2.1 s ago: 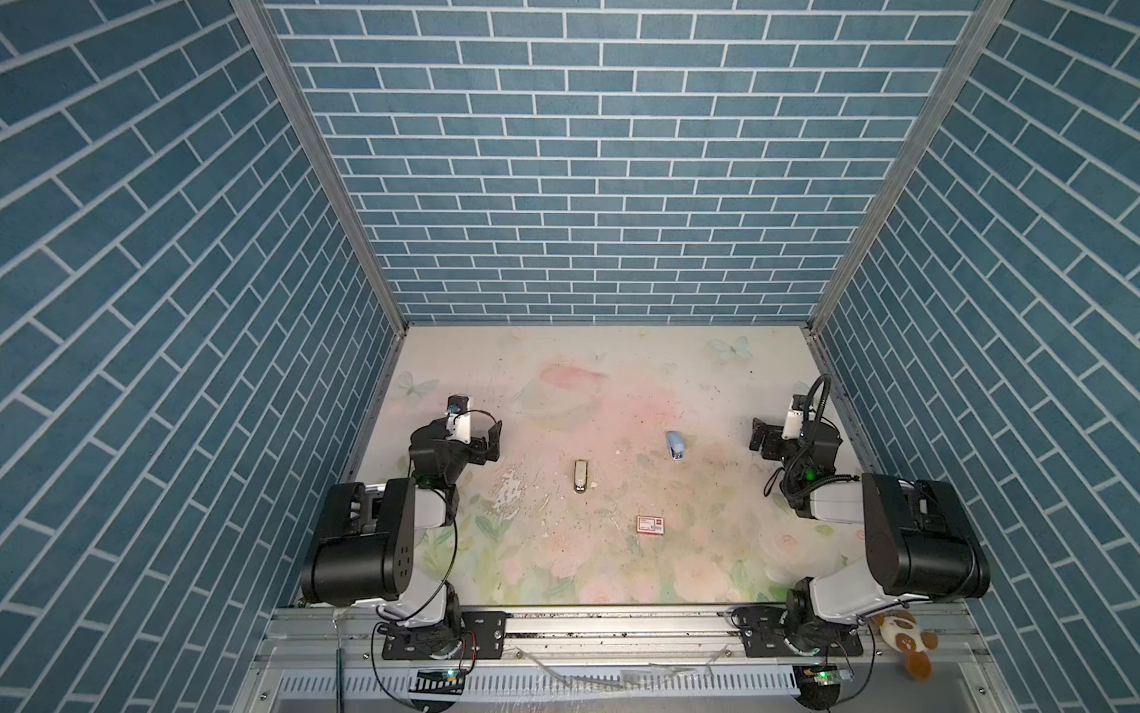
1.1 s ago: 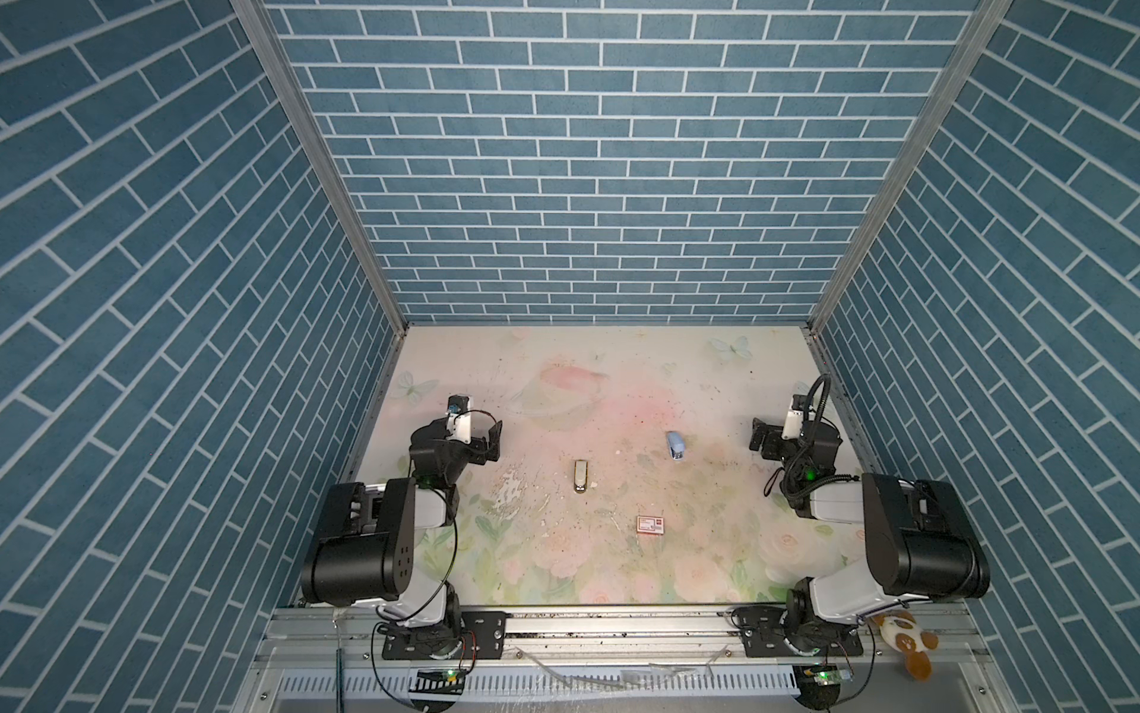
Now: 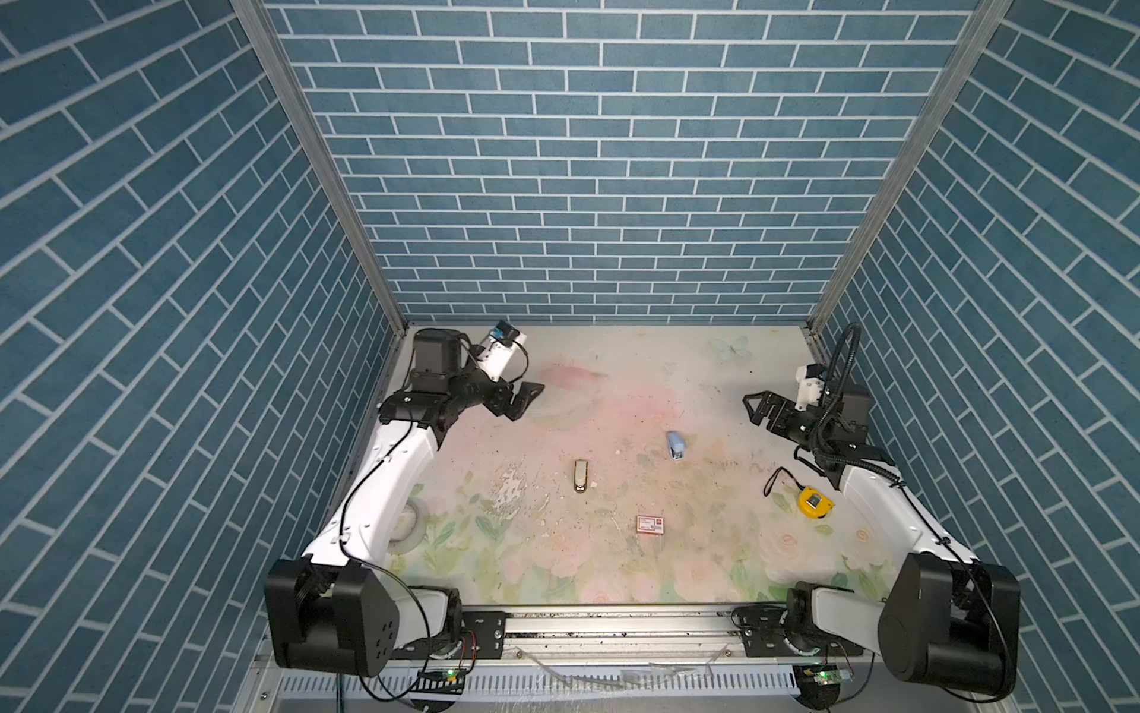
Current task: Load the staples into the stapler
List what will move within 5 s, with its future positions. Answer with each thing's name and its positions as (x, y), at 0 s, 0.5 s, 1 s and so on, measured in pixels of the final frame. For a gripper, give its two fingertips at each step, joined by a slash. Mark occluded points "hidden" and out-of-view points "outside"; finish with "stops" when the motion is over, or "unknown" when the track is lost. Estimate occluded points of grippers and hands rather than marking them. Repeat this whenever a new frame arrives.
robot's left gripper: (506, 359)/(541, 386) (606, 451)/(614, 494) (626, 493)/(630, 524) (636, 507)/(639, 536) (638, 515)/(640, 541) (644, 520)/(645, 539) (645, 521)/(645, 538) (646, 522)/(646, 536) (646, 522)/(646, 536) (648, 522)/(648, 545) (641, 520)/(642, 545)
robot's right gripper: (746, 398)/(778, 412) (725, 448)/(737, 461) (690, 492)/(698, 503) (668, 512)/(675, 519) (660, 520)/(666, 526) stops

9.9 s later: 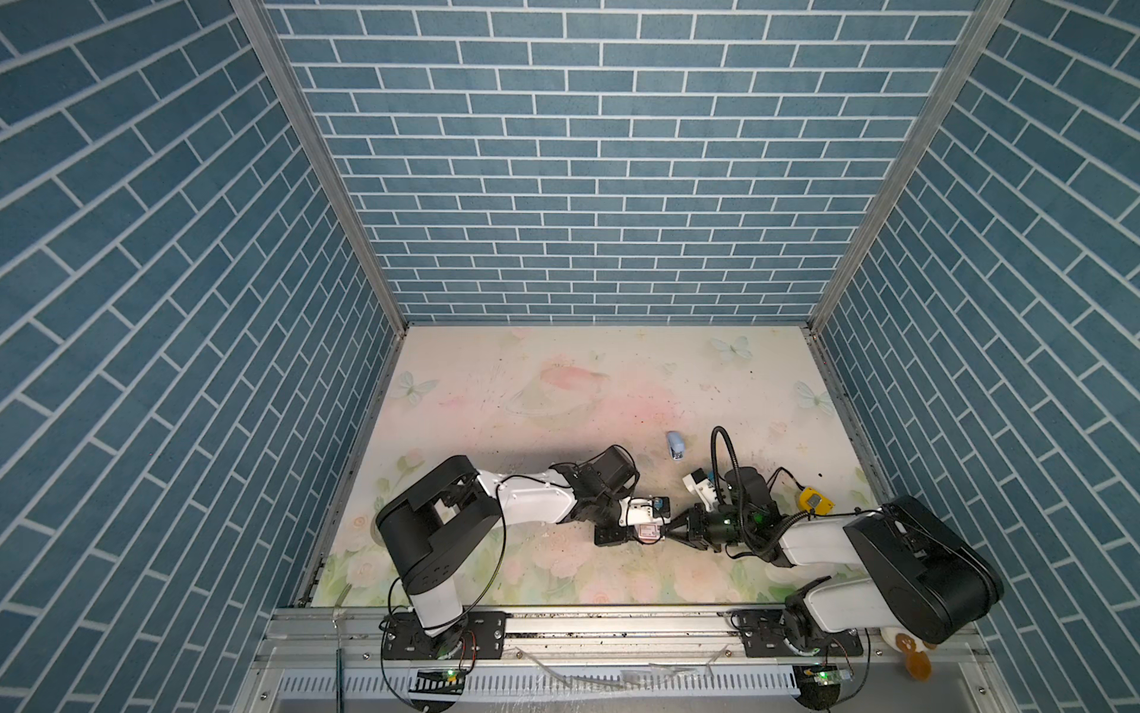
red and white staple box sleeve: (648, 529) (649, 529) (652, 529) (660, 530) (674, 531) (678, 531) (684, 533) stops
robot's right gripper: (660, 531)/(662, 532) (660, 532)/(660, 532) (664, 532)/(664, 532) (671, 532)/(671, 532) (686, 528)/(686, 528) (687, 531)/(687, 531) stops

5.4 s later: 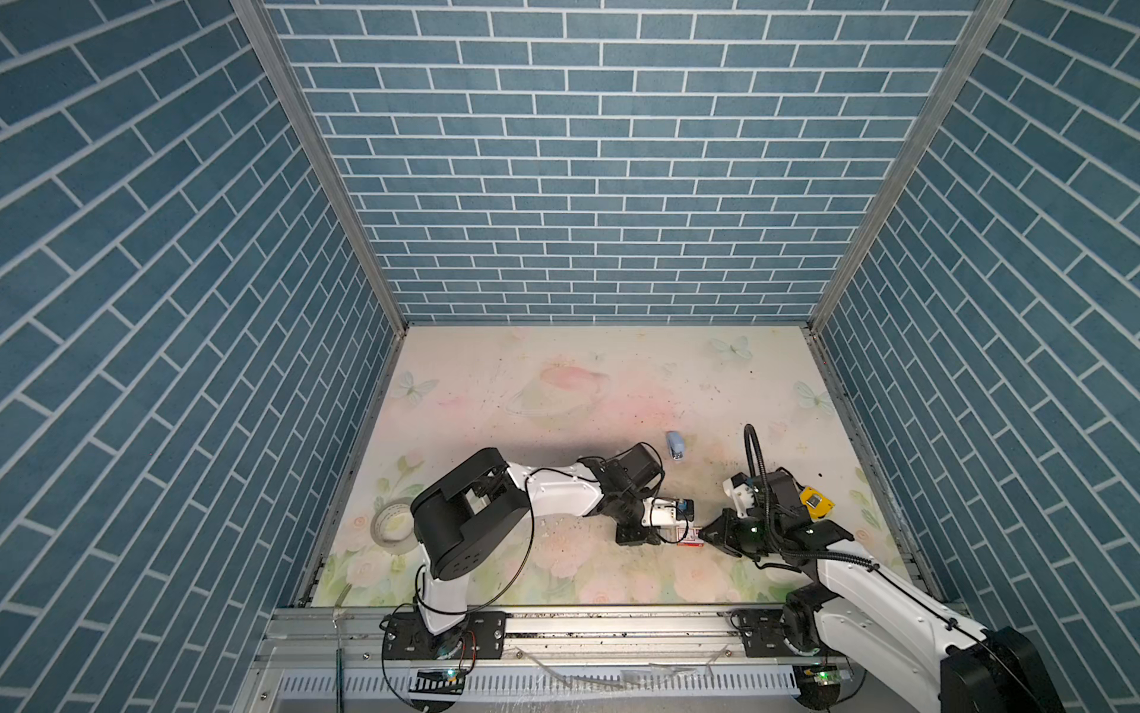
robot's left gripper: (657, 531)/(656, 543) (656, 529)/(655, 547) (654, 522)/(653, 552) (653, 493)/(650, 526) (581, 460)/(569, 487) (588, 457)/(567, 481) (591, 462)/(571, 481) (585, 470)/(575, 481) (587, 471)/(576, 490) stops
robot's right gripper: (700, 534)/(700, 534) (706, 535)/(712, 538) (705, 512)/(722, 519) (712, 500)/(729, 507) (690, 495)/(703, 500) (686, 483)/(699, 489) stops

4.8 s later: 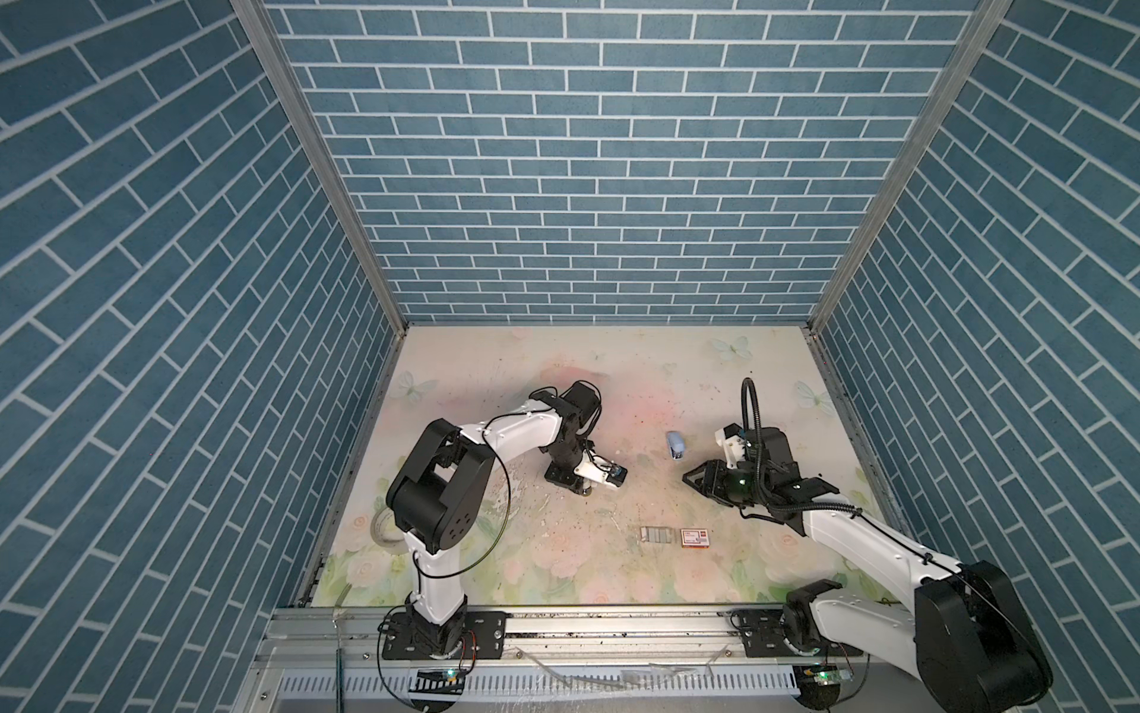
small beige stapler: (586, 479) (586, 479) (586, 479) (586, 479) (594, 475) (601, 471) (607, 468) (612, 464) (615, 459) (618, 443) (623, 435)
robot's left gripper: (586, 477)/(578, 493) (587, 472)/(579, 491) (585, 477)/(579, 490) (586, 479)/(581, 491) (589, 476)/(586, 485) (606, 459)/(606, 469) (617, 458)/(617, 467) (622, 453)/(622, 463) (632, 441)/(634, 450) (637, 430)/(639, 438) (638, 422)/(638, 427)
robot's right gripper: (684, 478)/(694, 482) (683, 478)/(693, 482) (683, 478)/(693, 482) (683, 478)/(693, 482) (678, 478)/(686, 481) (643, 459)/(650, 462) (622, 463)/(628, 466) (623, 465)/(627, 466) (623, 465)/(626, 467) (625, 469)/(633, 472) (642, 457)/(657, 456)

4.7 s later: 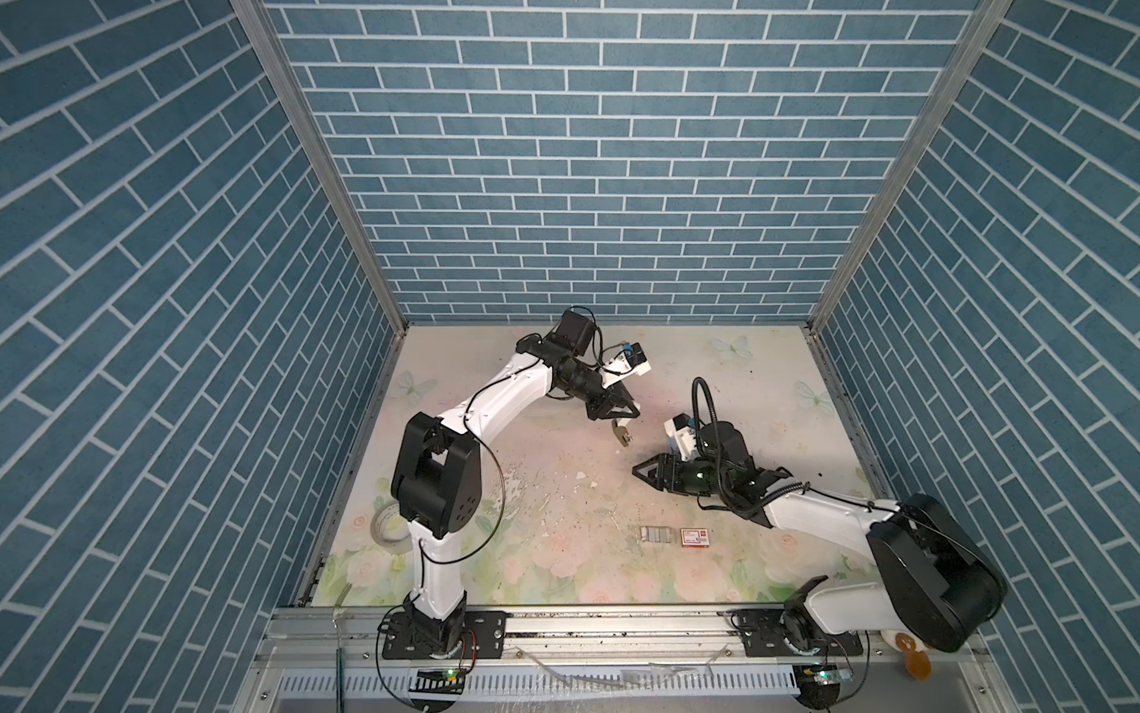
small beige stapler: (620, 430) (626, 438) (632, 447) (638, 456) (638, 459) (650, 461) (682, 464) (707, 466) stops
robot's left gripper: (636, 408)/(638, 415) (638, 428)/(638, 433) (646, 428)/(645, 432) (653, 427)/(653, 431) (654, 426)/(653, 429) (639, 404)/(643, 420) (605, 399)/(615, 416) (602, 413)/(612, 430) stops
robot's right gripper: (634, 470)/(647, 474) (643, 451)/(657, 449) (629, 451)/(638, 448) (625, 448)/(631, 446) (625, 447)/(629, 444) (636, 444)/(642, 443) (686, 444)/(697, 445) (700, 456)/(711, 456) (699, 459)/(711, 458) (698, 460)/(717, 459) (687, 437)/(706, 437)

